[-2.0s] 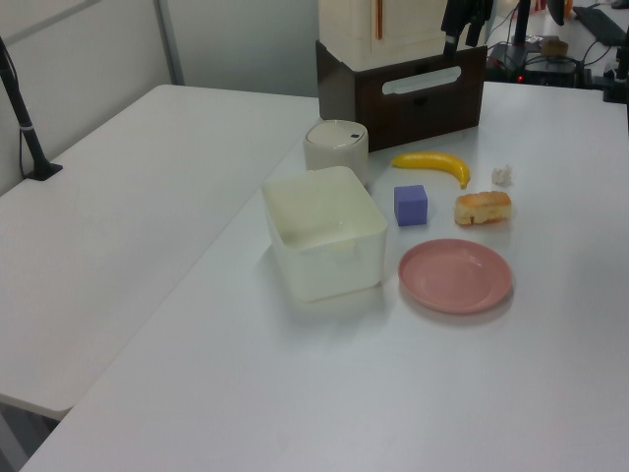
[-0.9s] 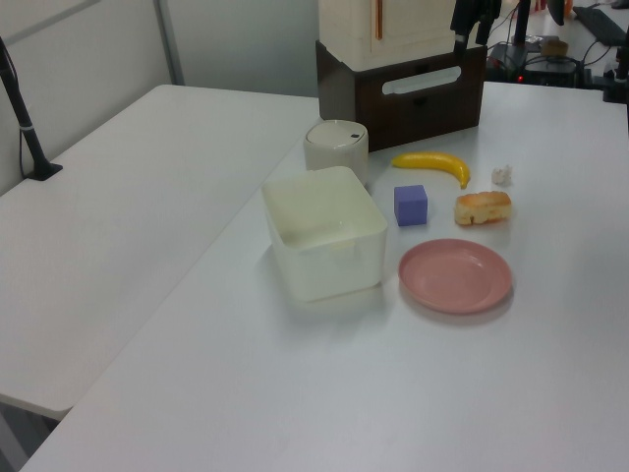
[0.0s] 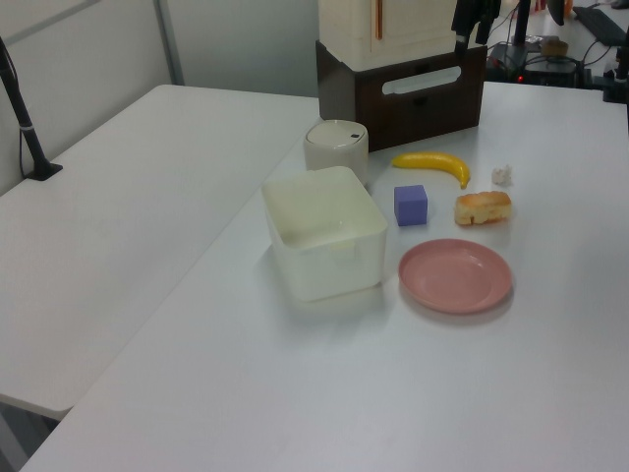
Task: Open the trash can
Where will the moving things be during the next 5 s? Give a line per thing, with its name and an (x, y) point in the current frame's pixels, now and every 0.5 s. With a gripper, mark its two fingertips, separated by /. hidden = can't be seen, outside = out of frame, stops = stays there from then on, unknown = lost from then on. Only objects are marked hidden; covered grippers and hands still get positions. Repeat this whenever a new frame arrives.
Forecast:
gripper: (480, 44)/(460, 54) (481, 43)/(461, 55) (480, 43)/(461, 55) (482, 42)/(463, 55) (479, 52)/(465, 67) (463, 96)/(463, 96) (434, 119)/(434, 119) (400, 129)/(400, 129) (391, 113)/(391, 113) (371, 110)/(371, 110) (365, 120)/(365, 120)

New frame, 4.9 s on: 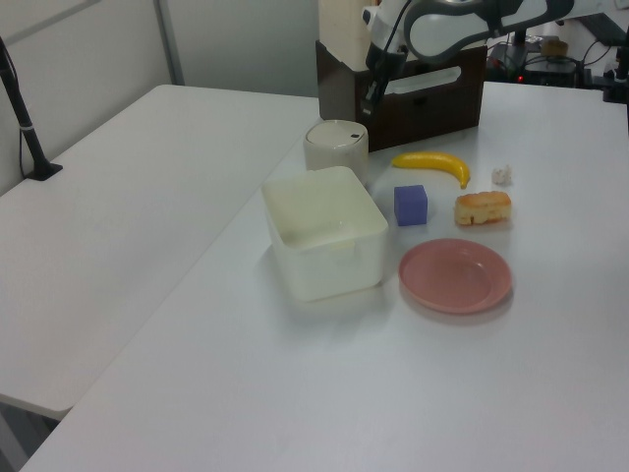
gripper: (366, 117)/(366, 117) (348, 123)/(348, 123) (350, 123)/(349, 124) (353, 133)/(353, 133) (353, 133)/(353, 133) (354, 132)/(354, 132) (352, 131)/(352, 131) (355, 132)/(355, 132) (356, 133)/(356, 133) (356, 125)/(356, 125) (366, 93)/(366, 93)

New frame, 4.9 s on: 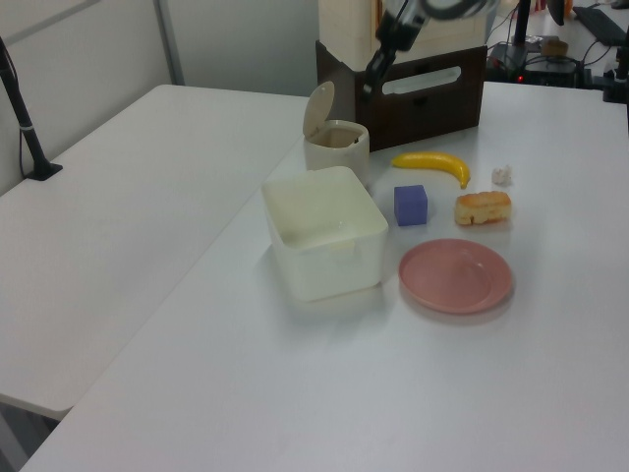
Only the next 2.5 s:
gripper: (363, 100)/(363, 100) (408, 43)/(407, 43) (500, 4)/(499, 4) (522, 3)/(516, 10) (490, 42)/(483, 52) (491, 46)/(482, 57)

